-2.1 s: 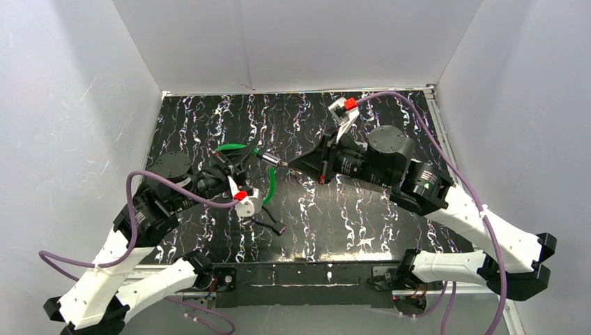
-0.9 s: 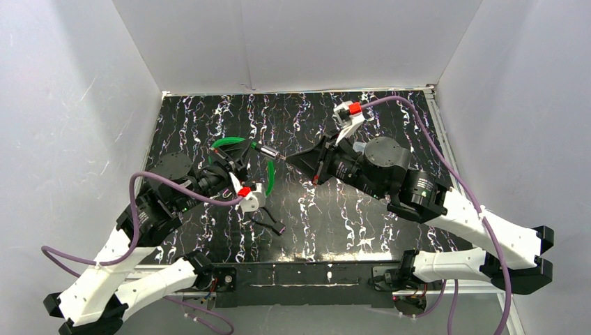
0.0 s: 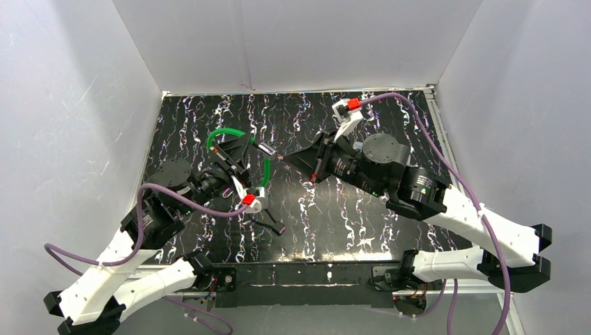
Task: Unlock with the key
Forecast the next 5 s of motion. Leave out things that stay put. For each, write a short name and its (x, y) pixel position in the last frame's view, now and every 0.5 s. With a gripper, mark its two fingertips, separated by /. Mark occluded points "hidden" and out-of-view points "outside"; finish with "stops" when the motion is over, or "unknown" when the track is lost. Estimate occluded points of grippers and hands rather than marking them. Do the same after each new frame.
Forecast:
green cable lock: (242, 162) (239, 164) (239, 173) stops
small metal key: (282, 159) (287, 160) (288, 167) (286, 171) stops
left gripper: (251, 135)/(248, 144) (247, 136)/(244, 145) (245, 146)/(242, 155) (245, 151)/(243, 160) stops
right gripper: (284, 157)/(284, 160) (289, 159)/(289, 161) (289, 164)/(289, 167) (287, 169)/(287, 171) stops

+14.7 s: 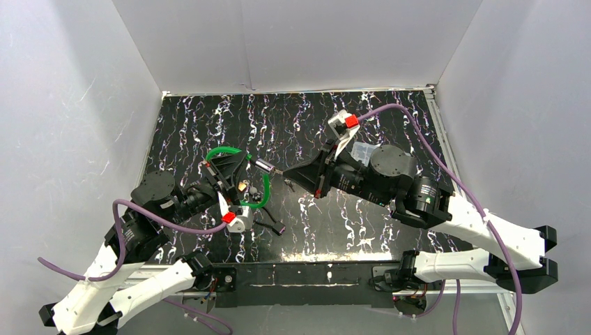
green cable lock: (239, 176) (237, 176) (234, 176) (232, 175) (230, 171) (231, 167) (232, 171) (237, 180) (241, 191) (243, 188) (239, 181)
small metal key: (282, 174) (279, 173) (276, 173) (274, 169) (272, 167) (271, 166) (270, 166) (274, 168) (280, 177) (282, 178) (272, 170)
left gripper: (247, 152)/(244, 161) (245, 151)/(242, 161) (243, 150)/(240, 160) (240, 147)/(237, 156) (239, 145)/(236, 154) (239, 142)/(236, 151) (238, 145)/(235, 153) (241, 152)/(239, 160) (247, 163)/(245, 171) (250, 162)/(247, 169) (243, 154)/(240, 161)
right gripper: (284, 172)/(284, 175) (280, 172)/(280, 174) (277, 171)/(277, 174) (275, 167)/(275, 170) (273, 166)/(273, 168) (272, 165)/(272, 167) (270, 164)/(270, 167) (274, 166)/(274, 169) (280, 175)/(280, 178) (282, 175)/(282, 178) (272, 168)/(272, 171)

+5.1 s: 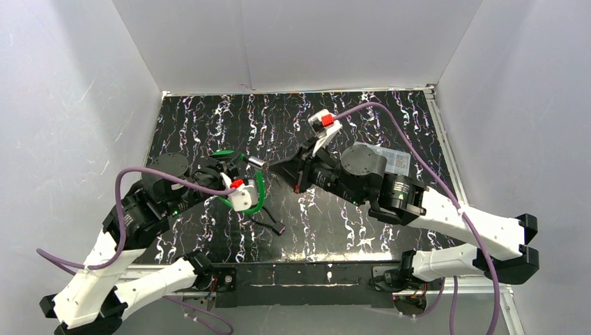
green cable lock: (238, 180) (244, 187) (248, 188) (248, 188) (254, 196) (252, 209) stops
small metal key: (270, 168) (276, 174) (279, 174) hidden hidden hidden hidden hidden (294, 191) stops
left gripper: (241, 153)/(238, 160) (251, 161)/(248, 168) (254, 161)/(251, 168) (255, 160)/(252, 169) (252, 152)/(243, 183) (271, 175)/(266, 192) (272, 186)/(272, 197) (272, 189)/(275, 204) (270, 188)/(274, 203) stops
right gripper: (270, 167)/(270, 169) (271, 170)/(269, 176) (272, 170)/(270, 177) (270, 169)/(263, 181) (273, 174)/(270, 184) (276, 185)/(272, 196) (280, 186)/(276, 197) (288, 181)/(283, 199) (304, 170)/(298, 194) (303, 177)/(299, 192) (296, 185)/(294, 193)

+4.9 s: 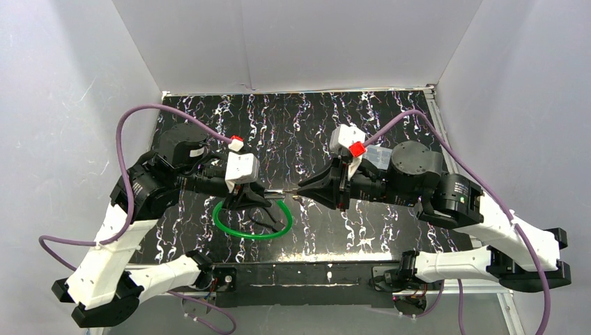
green cable lock: (252, 213) (251, 214) (250, 213) (245, 211) (250, 212) (260, 212) (261, 207) (260, 201) stops
small metal key: (292, 192) (290, 193) (289, 194) (287, 194) (285, 193) (282, 189) (285, 184) (288, 181) stops
right gripper: (297, 184)/(295, 192) (292, 190)/(291, 194) (289, 191)/(289, 195) (288, 191)/(288, 194) (282, 189)/(282, 193) (280, 184)/(280, 188) (294, 181)/(294, 185) (306, 179)/(306, 183) (290, 180)/(290, 185) (292, 174)/(291, 182) (294, 170)/(291, 180)

